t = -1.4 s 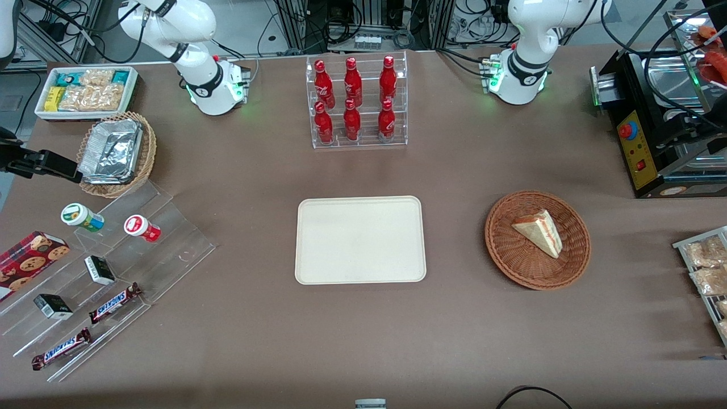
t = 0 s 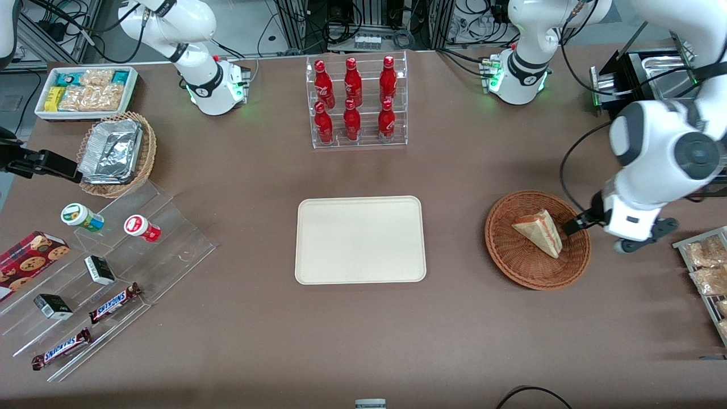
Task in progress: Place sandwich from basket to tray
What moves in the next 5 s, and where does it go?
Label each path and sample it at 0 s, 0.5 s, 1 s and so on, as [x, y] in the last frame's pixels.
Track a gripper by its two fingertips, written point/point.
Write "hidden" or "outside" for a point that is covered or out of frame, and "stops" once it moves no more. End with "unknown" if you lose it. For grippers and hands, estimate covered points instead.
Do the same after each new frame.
triangular sandwich: [540, 232] [540, 232] [540, 232] [541, 231] [523, 222] [443, 224] [375, 226] [356, 231] stops
gripper: [566, 232]/[595, 216] [535, 232]/[557, 213] [529, 231]/[550, 212] [536, 233]/[544, 224] [537, 205]/[543, 201] [440, 194]/[447, 193] [371, 205]/[376, 205] [353, 211]/[359, 212] [352, 222]/[357, 222] [343, 223]/[366, 223] [397, 208]/[434, 199]

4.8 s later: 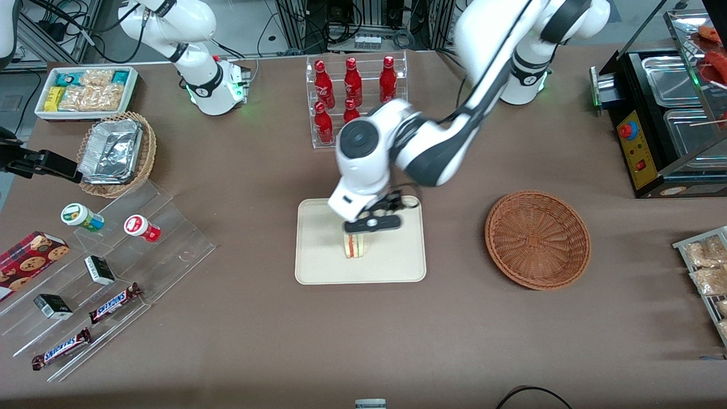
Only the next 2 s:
gripper: [358, 218]/[392, 213] [461, 189]/[504, 179] [566, 168]/[614, 162] [641, 154]/[689, 150] [653, 142]/[703, 141]

